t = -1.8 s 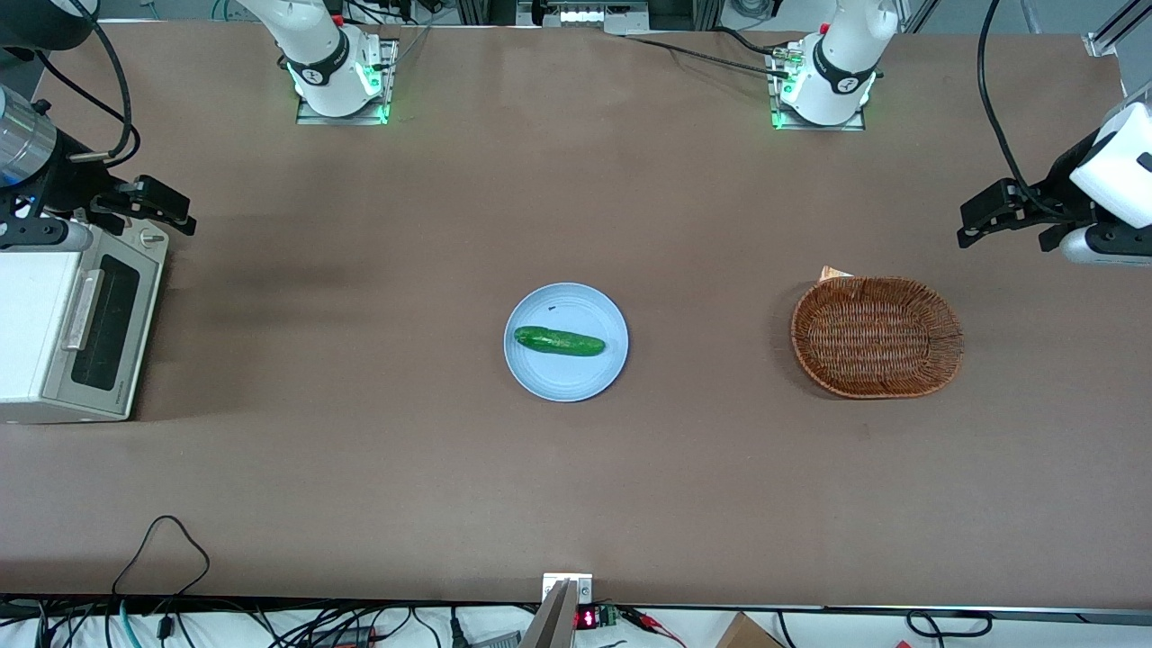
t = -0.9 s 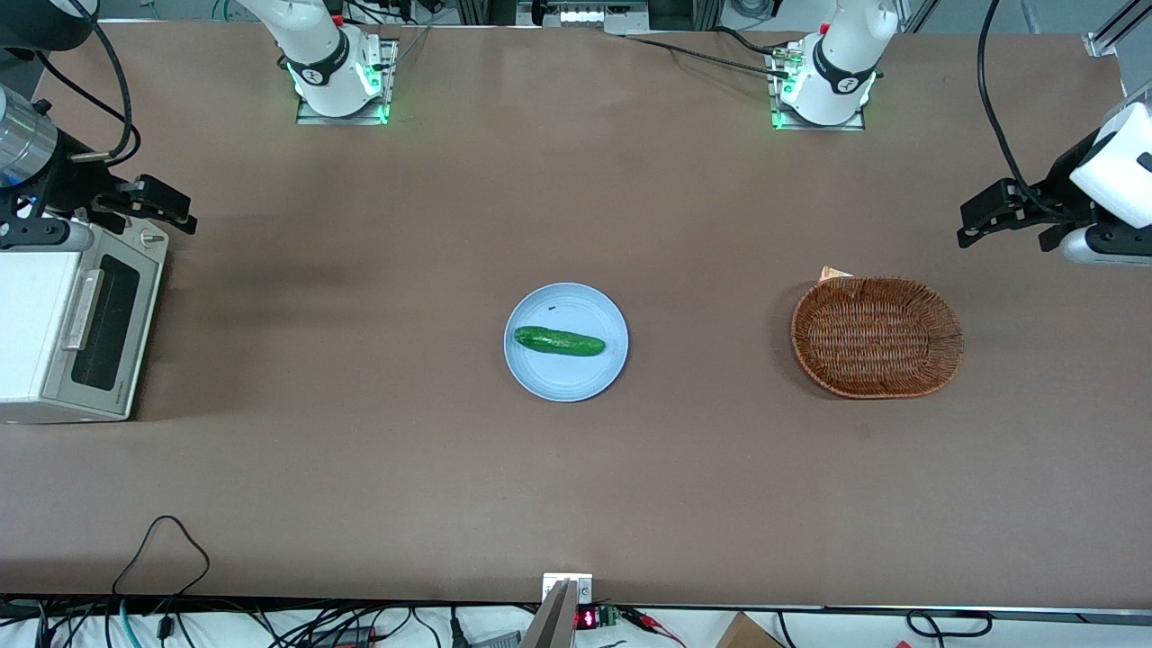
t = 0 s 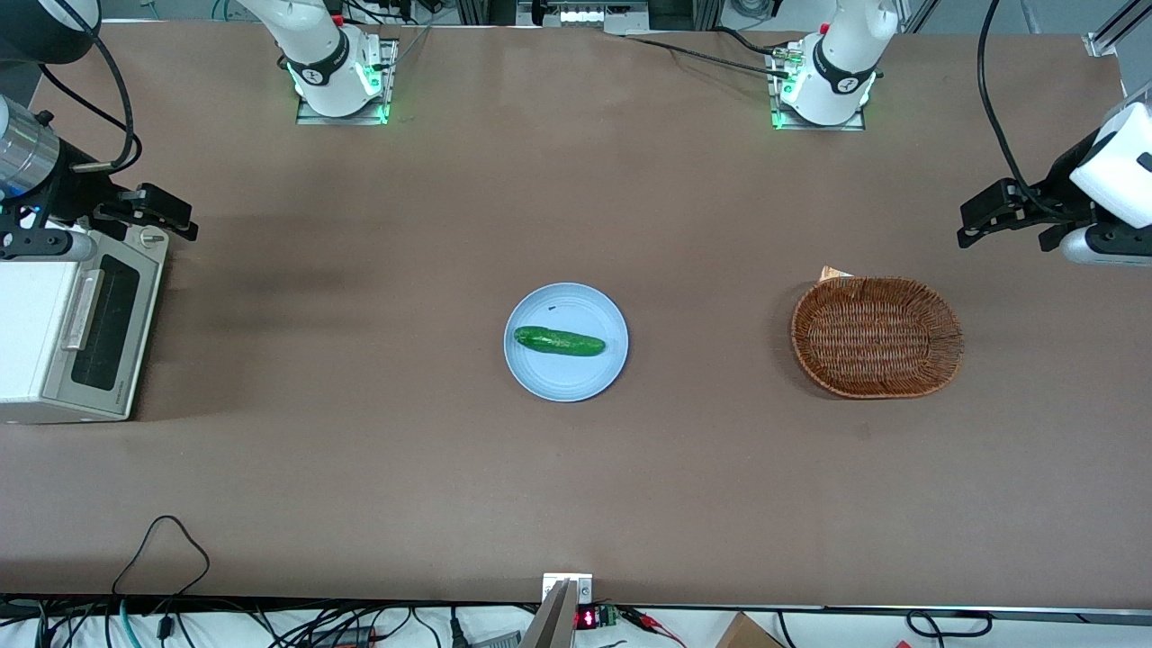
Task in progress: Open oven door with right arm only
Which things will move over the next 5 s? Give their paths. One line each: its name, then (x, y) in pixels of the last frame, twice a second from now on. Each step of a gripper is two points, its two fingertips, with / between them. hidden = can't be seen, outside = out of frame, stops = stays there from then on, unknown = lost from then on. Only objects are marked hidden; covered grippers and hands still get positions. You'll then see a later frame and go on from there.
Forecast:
left gripper: (194, 239)/(198, 227) (192, 238)/(196, 227) (185, 237)/(189, 226) (167, 226)/(171, 214) (145, 222)/(150, 208) (102, 271)/(106, 260) (78, 305)/(81, 290) (78, 319)/(81, 302) stops

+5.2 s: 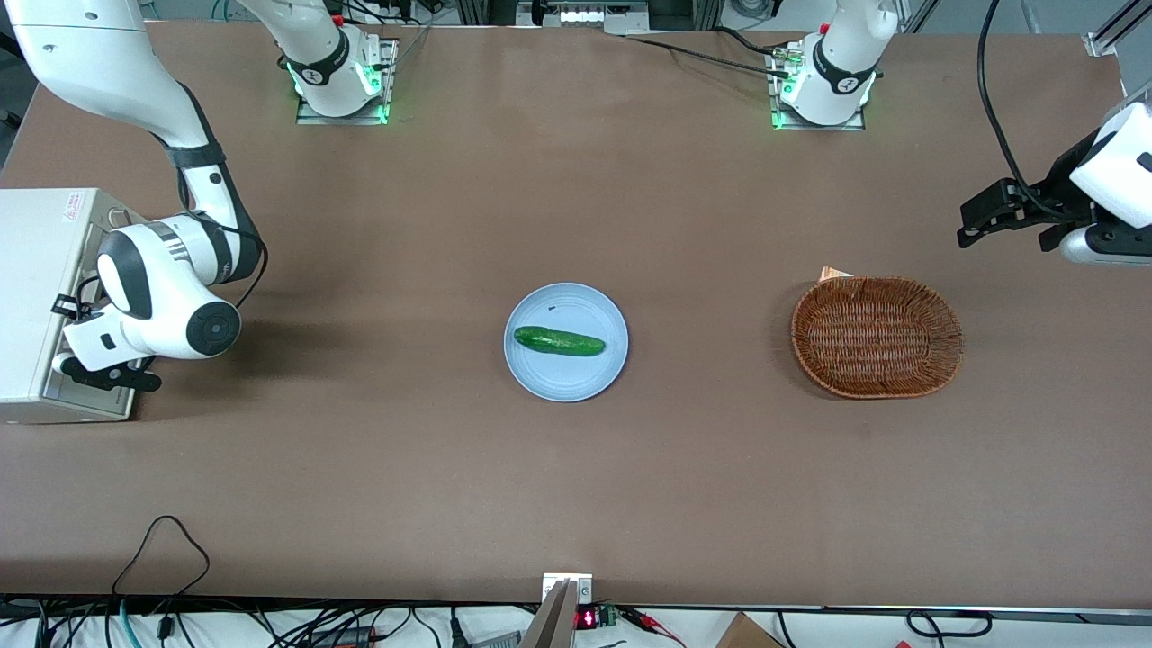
toaster oven door: (104, 324) (122, 324) (139, 326) (156, 330) (173, 333) (178, 334) stops
left gripper: (86, 317)/(90, 304) (118, 320)/(121, 307) (148, 325)/(151, 312) (177, 330)/(181, 318) (206, 336)/(210, 323) (215, 338)/(219, 326) (222, 340)/(225, 328) (232, 340)/(236, 328) (255, 333)/(259, 321) (263, 320)/(267, 307) (225, 285)/(231, 272)

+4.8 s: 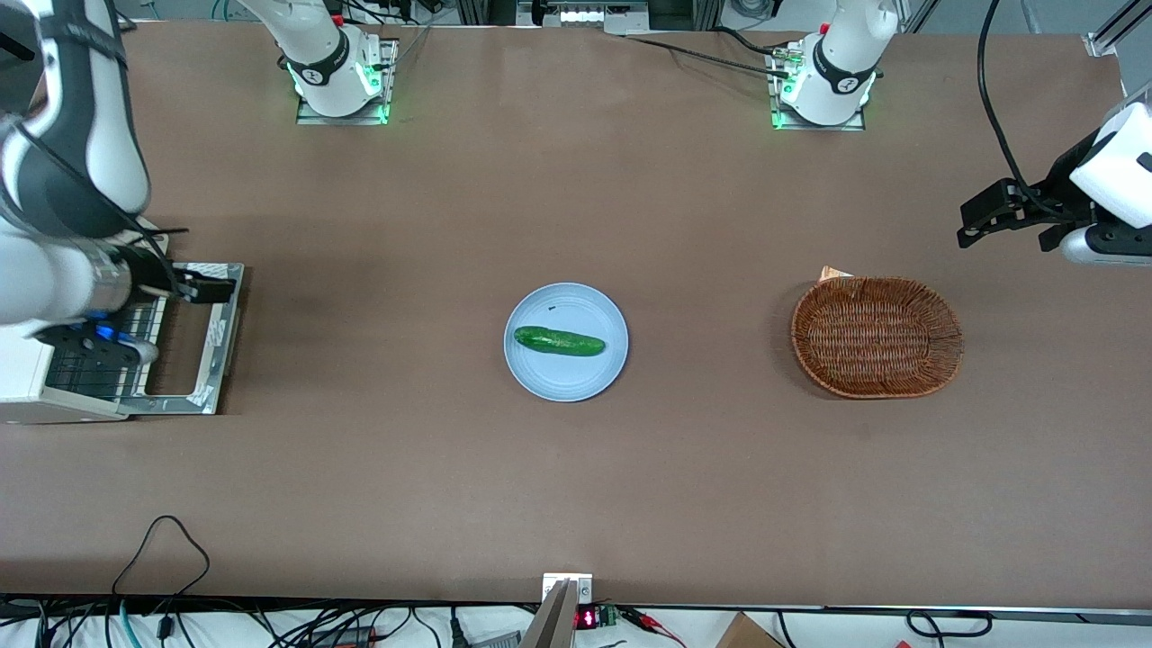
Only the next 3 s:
left gripper: (230, 297)/(236, 283) (217, 268)/(223, 256) (221, 246)/(225, 235) (224, 240)/(227, 229) (219, 237)/(222, 226) (207, 237)/(210, 226) (200, 238)/(203, 227)

